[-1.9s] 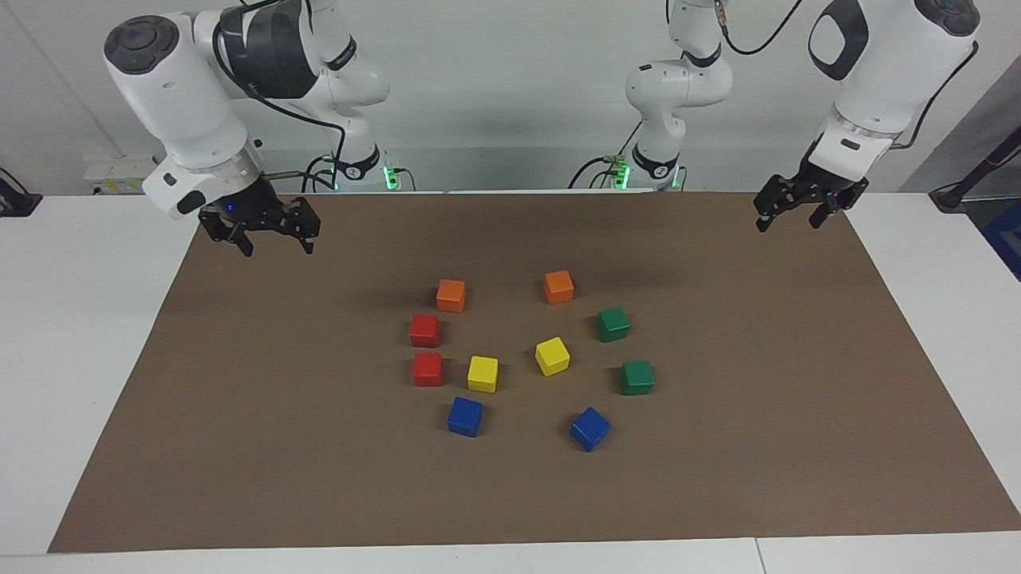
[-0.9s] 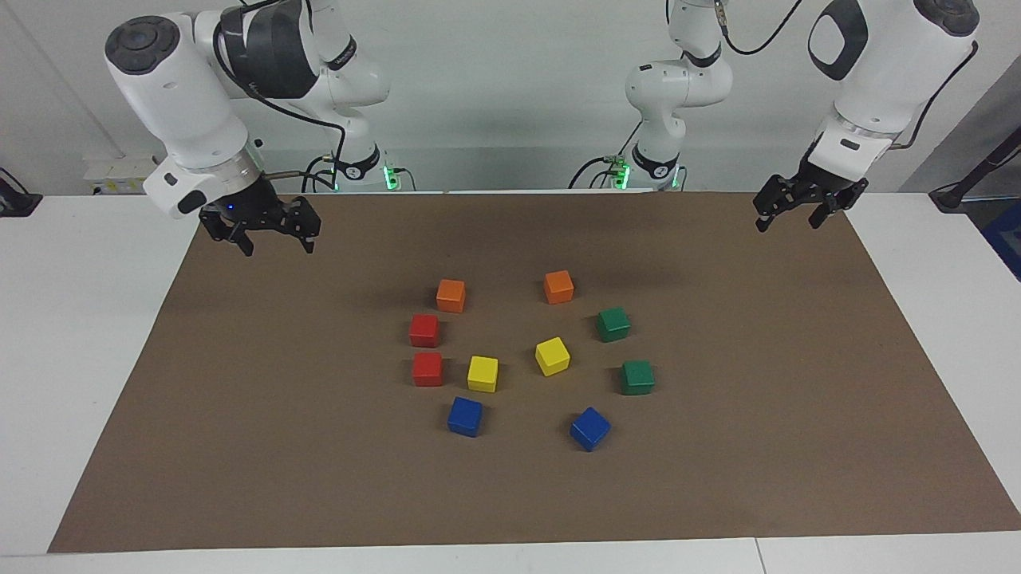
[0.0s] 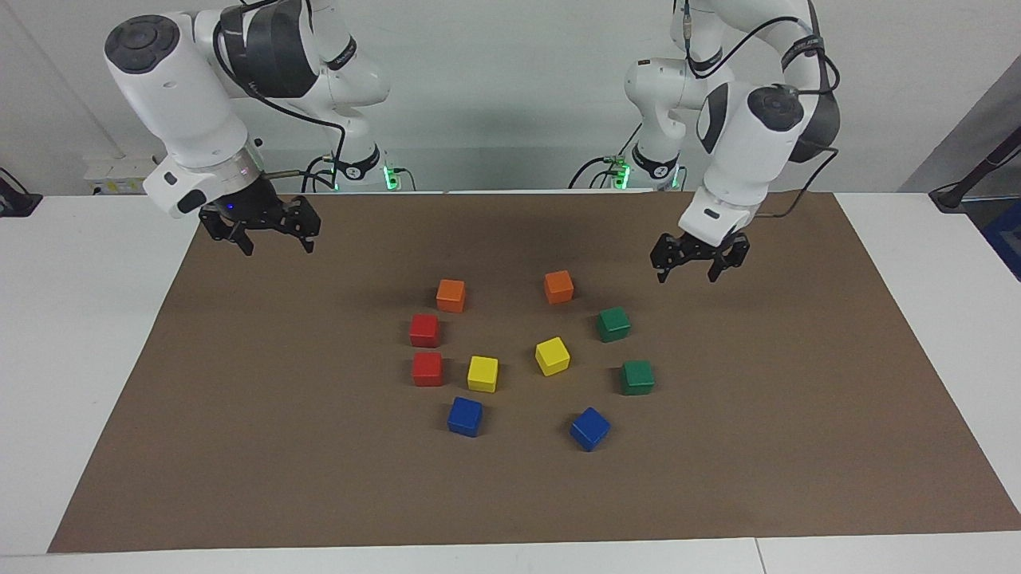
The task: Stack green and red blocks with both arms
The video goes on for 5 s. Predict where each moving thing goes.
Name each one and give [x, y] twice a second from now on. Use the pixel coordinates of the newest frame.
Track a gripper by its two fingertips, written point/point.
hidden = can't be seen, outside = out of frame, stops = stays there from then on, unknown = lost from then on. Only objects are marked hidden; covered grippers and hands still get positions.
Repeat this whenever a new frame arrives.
green block: [613, 324] [613, 324] [613, 324] [613, 324] [613, 324] [613, 324] [638, 326] [698, 326] [789, 316] [807, 318] [805, 321]
robot's left gripper: [666, 279]/[712, 278] [623, 320]/[666, 316] [601, 329]/[642, 325] [598, 333]/[638, 328] [597, 334]/[637, 331] [599, 336]/[626, 334] [605, 339]/[628, 337] [690, 340]/[713, 335] [796, 324]/[819, 320] [797, 326]/[820, 323] [794, 332]/[817, 329]
robot's right gripper: [252, 251]/[308, 248] [254, 251]/[310, 248] [254, 251]/[310, 248] [253, 251]/[309, 248] [250, 251]/[306, 249] [294, 247]/[349, 248] [369, 261]/[420, 265] [395, 298]/[443, 302] [398, 317]/[443, 322] [392, 310]/[435, 316] [391, 307]/[434, 312]

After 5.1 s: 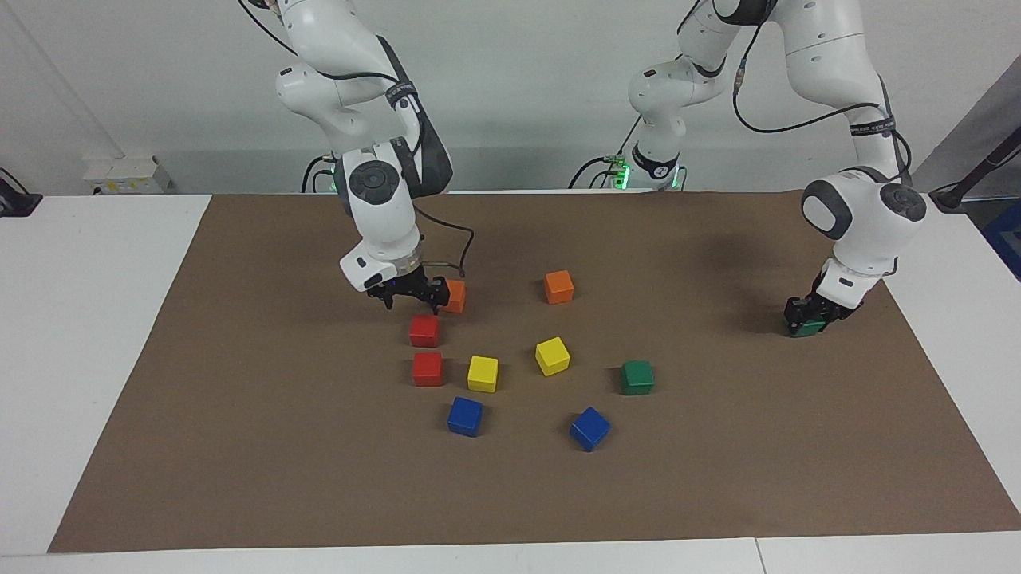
green block: [636, 378] [636, 378] [636, 378] [636, 378] [636, 378] [636, 378] [636, 378] [636, 378] [640, 378] [714, 369] [811, 331]
red block: [424, 330] [424, 330] [418, 330] [391, 324] [294, 350] [285, 354] stops
robot's left gripper: [794, 332]/[817, 330] [789, 331]/[826, 330] [802, 329]/[847, 329] [717, 353]/[759, 342] [662, 382]/[705, 372] [631, 385]/[676, 380] [618, 384]/[661, 381] [625, 387]/[657, 385] [632, 389]/[658, 388] [732, 373]/[759, 370] [810, 330]/[837, 331]
robot's right gripper: [393, 309]/[436, 314] [399, 320]/[440, 325] [404, 326]/[438, 330] [364, 321]/[390, 322] [273, 348]/[301, 345] [274, 352]/[301, 348] [269, 346]/[296, 343] [271, 348]/[297, 346] [273, 353]/[298, 350] [263, 352]/[305, 347] [249, 333]/[300, 328]

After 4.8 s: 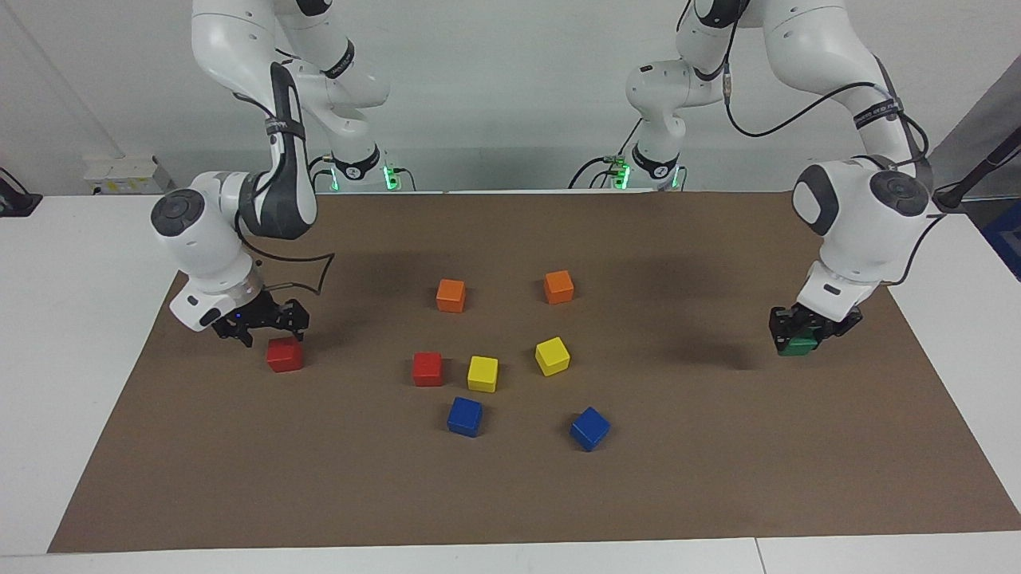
green block: [796, 340] [831, 319] [836, 311] [824, 313] stops
red block: [428, 368] [428, 368] [428, 368] [428, 368] [428, 368] [428, 368] [415, 368] [321, 356] [267, 354] [264, 347] [269, 341]
robot's left gripper: [783, 347]/[810, 346] [830, 317]/[857, 319] [819, 319]/[844, 320] [814, 320]/[839, 321] [809, 323]/[833, 323] [809, 321]/[834, 322] [809, 321]/[834, 321] [804, 319]/[840, 319] [809, 314]/[852, 315] [829, 295]/[877, 295] [820, 262]/[868, 262]
robot's right gripper: [251, 343]/[299, 338] [290, 330]/[342, 327] [381, 339]/[430, 344] [391, 358]/[438, 366] [402, 373]/[447, 380] [405, 372]/[448, 378] [409, 373]/[435, 375] [307, 362]/[337, 361] [248, 360]/[278, 358] [250, 351]/[279, 349] [256, 346]/[285, 344]

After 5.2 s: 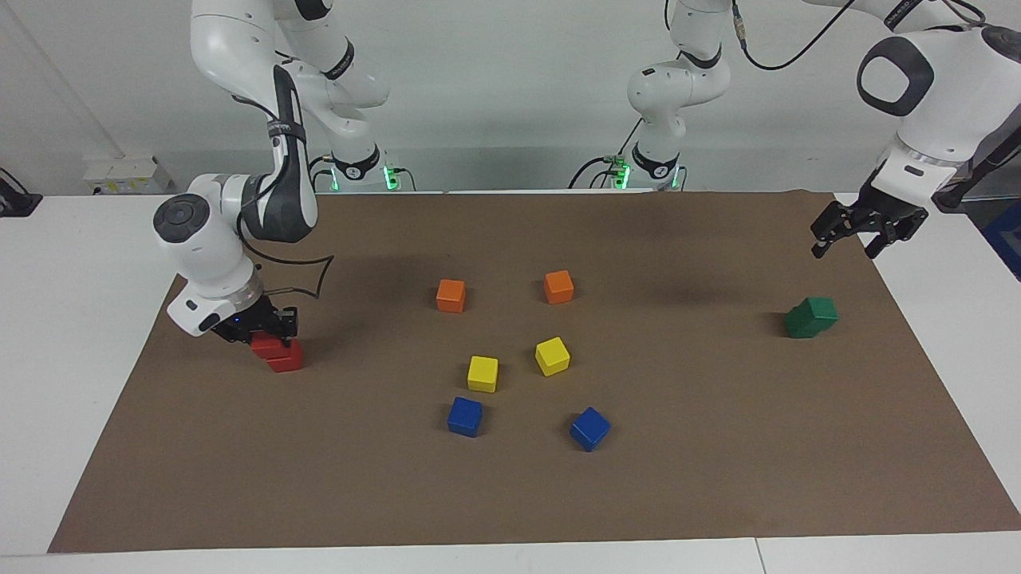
robot's left gripper: [820, 252]/[869, 251] [814, 245]/[863, 245] [792, 244]/[842, 243] [792, 228]/[843, 227] [780, 226]/[832, 224] stops
robot's right gripper: [258, 348]/[286, 345] [259, 351]/[287, 347] [259, 353]/[287, 349] [260, 352]/[288, 348] [261, 352]/[290, 348] [264, 352]/[292, 347] [264, 351]/[292, 347] [262, 351]/[293, 347] [251, 352]/[302, 345] [269, 305]/[324, 300] [245, 231]/[302, 229]

